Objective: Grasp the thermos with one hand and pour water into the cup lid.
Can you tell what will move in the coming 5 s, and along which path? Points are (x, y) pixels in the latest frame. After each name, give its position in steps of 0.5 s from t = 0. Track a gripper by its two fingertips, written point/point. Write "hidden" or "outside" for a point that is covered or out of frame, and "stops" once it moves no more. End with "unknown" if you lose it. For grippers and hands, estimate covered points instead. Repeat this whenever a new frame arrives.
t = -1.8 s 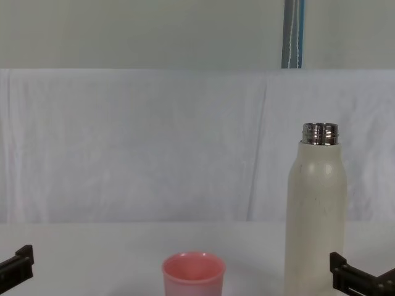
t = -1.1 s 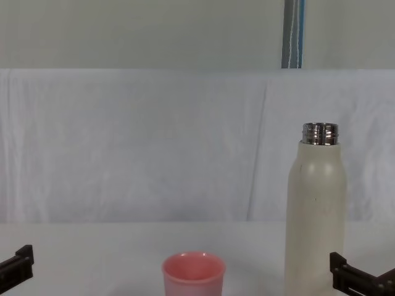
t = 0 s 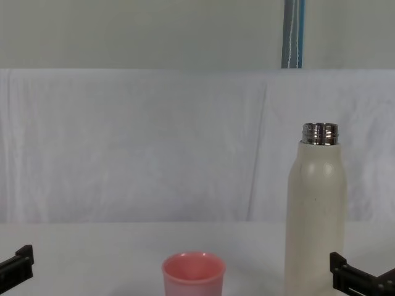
robot's right gripper: (332, 253)/outside (332, 253)/outside (332, 253)/outside (332, 253)/outside (332, 253)/outside (327, 252)/(390, 241) (324, 236)/(380, 232) (310, 224)/(361, 218) (302, 222)/(352, 215) (295, 223)/(344, 218) (291, 227)/(339, 224)

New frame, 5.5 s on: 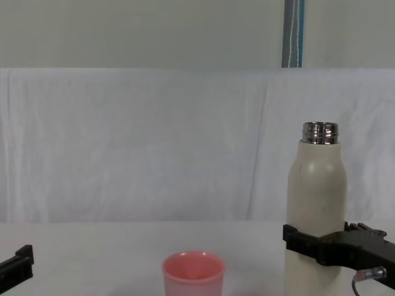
cream thermos with steel neck: (317, 216) (317, 216) (317, 216) (317, 215) (317, 209) (316, 192) (310, 181) (301, 192) (292, 210) (287, 212) (279, 212)
robot's right gripper: (284, 226)/(331, 223) (281, 225)/(328, 222) (283, 225)/(327, 222) (283, 226)/(327, 222) (284, 223)/(328, 219) (284, 203)/(328, 190) (286, 199)/(326, 164) (283, 222)/(314, 174) (284, 239)/(306, 184) (282, 239)/(297, 184) (275, 236)/(287, 181)

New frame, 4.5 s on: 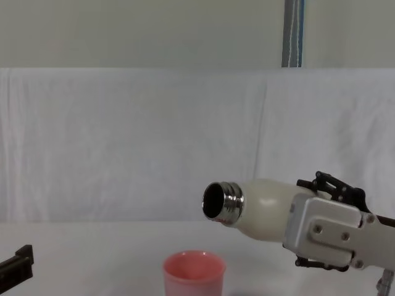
cream thermos with steel neck: (287, 212) (280, 212) (274, 213) (272, 215) (270, 217) (273, 216) stops
robot's right gripper: (282, 239)/(298, 183) (275, 236)/(288, 181) (270, 235)/(279, 181) (267, 239)/(276, 184) (267, 238)/(275, 183) (270, 236)/(277, 183) stops

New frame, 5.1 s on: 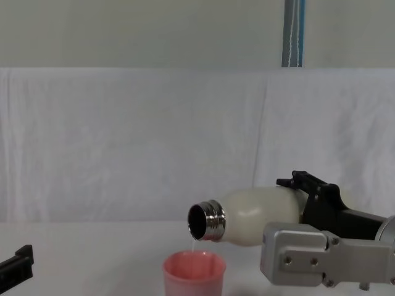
cream thermos with steel neck: (274, 215) (273, 215) (276, 210) (285, 196) (293, 182) (311, 172) (336, 170) (346, 177) (337, 183) (333, 184) (326, 189)
robot's right gripper: (271, 236)/(278, 182) (270, 235)/(277, 181) (270, 237)/(276, 183) (269, 239)/(280, 184) (267, 213)/(296, 167) (285, 190)/(324, 162) (306, 186)/(349, 168) (313, 188)/(357, 179) (302, 193)/(344, 187) (299, 189)/(340, 185) (297, 198)/(338, 192)

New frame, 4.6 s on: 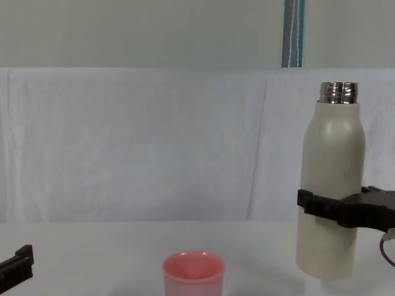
cream thermos with steel neck: (332, 184) (325, 190) (317, 196) (313, 199) (312, 200) (315, 203) (314, 205) (314, 208) stops
robot's right gripper: (299, 191)/(340, 187) (297, 200)/(337, 193) (288, 207)/(327, 197) (284, 207)/(322, 197) (282, 204)/(320, 197) (286, 208)/(325, 202) (285, 210)/(323, 205) (285, 213)/(323, 210) stops

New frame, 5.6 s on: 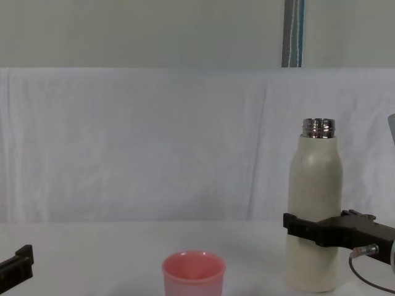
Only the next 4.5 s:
robot's right gripper: (284, 215)/(324, 210) (285, 214)/(325, 210) (290, 220)/(331, 215) (297, 222)/(338, 217) (313, 219)/(356, 214) (324, 210)/(370, 205) (330, 214)/(380, 209) (315, 218)/(363, 209) (305, 219)/(352, 208) (305, 217)/(352, 206)

